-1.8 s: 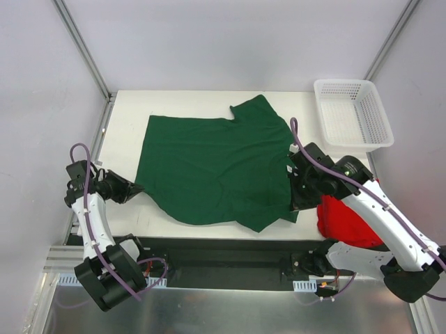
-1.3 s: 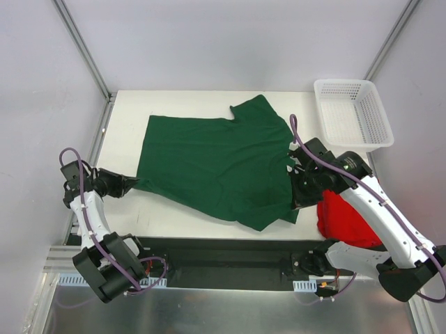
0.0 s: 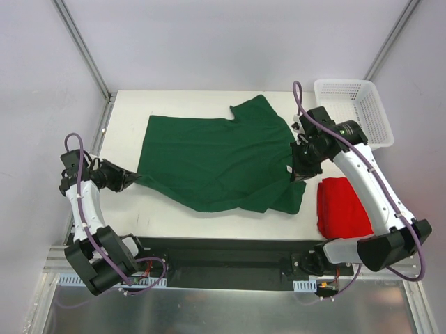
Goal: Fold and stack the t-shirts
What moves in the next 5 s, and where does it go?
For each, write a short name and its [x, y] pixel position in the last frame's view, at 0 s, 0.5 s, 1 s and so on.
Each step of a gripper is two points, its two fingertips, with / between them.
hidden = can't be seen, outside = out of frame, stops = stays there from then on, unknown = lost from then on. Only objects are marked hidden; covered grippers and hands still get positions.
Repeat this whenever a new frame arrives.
robot's left gripper: [139, 175]/[139, 174] [129, 186]/[130, 186] [125, 189]/[125, 188] [128, 197]/[129, 196] [126, 192]/[126, 192] [124, 188]/[125, 187] [126, 174]/[126, 173] [135, 163]/[136, 162] [133, 158]/[133, 158] [133, 159]/[134, 159] [137, 153]/[138, 153]
robot's right gripper: [292, 181]/[293, 181] [294, 171]/[294, 171] [296, 168]/[296, 168] [300, 164]/[300, 164] [303, 161]/[303, 161] [302, 161]/[302, 161] [305, 159]/[305, 159] [306, 160]/[306, 160] [308, 161]/[308, 161] [309, 167]/[309, 167] [310, 169]/[310, 169]

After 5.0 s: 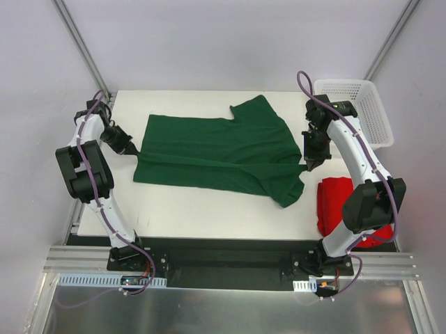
robot's left gripper: [138, 153]/[138, 153] [141, 150]/[142, 149] [138, 150]/[138, 150] [130, 157]/[146, 141] [131, 164]/[147, 147] [131, 168]/[148, 151] [132, 172]/[149, 155] stops
robot's right gripper: [310, 169]/[310, 170] [310, 171]/[310, 171] [308, 166]/[308, 166] [307, 166]/[313, 166] [295, 175]/[320, 177] [264, 169]/[283, 164] [255, 176]/[271, 170] [256, 184]/[263, 181] [262, 181]/[262, 180] [256, 152]/[256, 152] [254, 162]/[276, 153]

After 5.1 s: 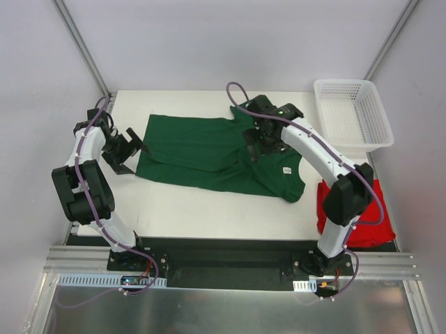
robot's left gripper: [134, 172]/[151, 154] [136, 171]/[153, 154] [137, 171]/[153, 154] [137, 177]/[154, 161] [134, 174]/[152, 159] [144, 161]/[160, 145] [154, 153]/[156, 151] [154, 150]/[154, 149] [146, 143]/[147, 143] [146, 145]/[147, 144] [137, 161]/[155, 147]
robot's right gripper: [258, 161]/[281, 153] [271, 173]/[294, 170] [268, 176]/[291, 172] [273, 190]/[296, 188] [271, 204]/[294, 204] [270, 204]/[294, 204] [271, 203]/[294, 204] [271, 204]/[294, 204] [272, 205]/[295, 204] [274, 209]/[297, 209] [274, 208]/[298, 208]

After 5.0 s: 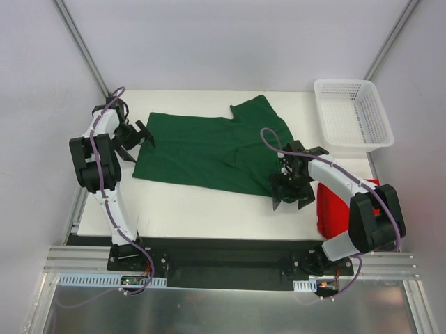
robot's left gripper: [137, 161]/[155, 147] [144, 176]/[161, 162] [143, 178]/[161, 164] [138, 178]/[157, 165] [135, 179]/[154, 165] [132, 180]/[151, 167] stops
robot's right gripper: [274, 208]/[298, 208] [278, 192]/[298, 191] [278, 192]/[293, 190] [284, 196]/[288, 195] [292, 191]/[292, 191] [296, 189]/[304, 187] [287, 205]/[295, 204] [282, 208]/[294, 207] [289, 204]/[289, 204] [295, 201]/[295, 201] [292, 195]/[310, 192]

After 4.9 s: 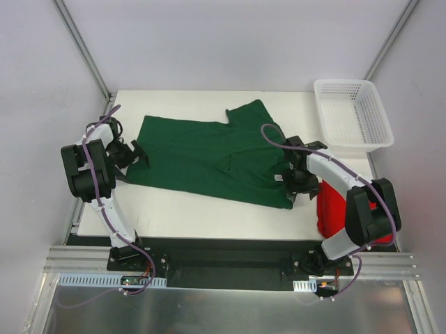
robot's left gripper: [130, 181]/[149, 167] [131, 176]/[149, 162] [141, 177]/[159, 161] [143, 182]/[161, 166] [143, 182]/[161, 166] [143, 182]/[161, 166] [144, 183]/[161, 167] [144, 183]/[162, 167] [145, 183]/[162, 167] [145, 161]/[163, 147] [133, 163]/[152, 150]
robot's right gripper: [293, 201]/[310, 198] [276, 164]/[286, 163] [250, 150]/[258, 149] [262, 158]/[271, 157] [270, 161]/[278, 160] [272, 162]/[280, 161] [276, 163]/[277, 163] [276, 148]/[276, 148] [268, 146]/[290, 143] [239, 159]/[261, 155] [233, 178]/[254, 172]

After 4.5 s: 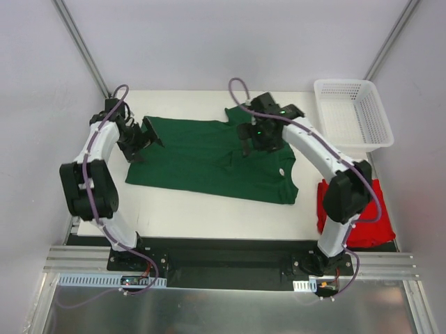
green t-shirt: [217, 154] [217, 154] [217, 154] [217, 154] [217, 154] [219, 158] [220, 185] [218, 192] stops
robot's left gripper: [145, 160]/[163, 146] [134, 163]/[153, 150] [136, 160]/[155, 147] [128, 172]/[144, 155] [138, 183]/[154, 165] [142, 188]/[157, 170] [138, 174]/[154, 156] [138, 172]/[153, 154] [139, 175]/[154, 157] stops
robot's right gripper: [244, 157]/[267, 153] [233, 177]/[254, 171] [238, 190]/[259, 183] [210, 177]/[229, 169] [204, 174]/[223, 165] [211, 186]/[228, 175] [217, 217]/[233, 202] [210, 224]/[227, 210] [205, 226]/[224, 213] [206, 226]/[226, 215] [230, 147]/[253, 143]

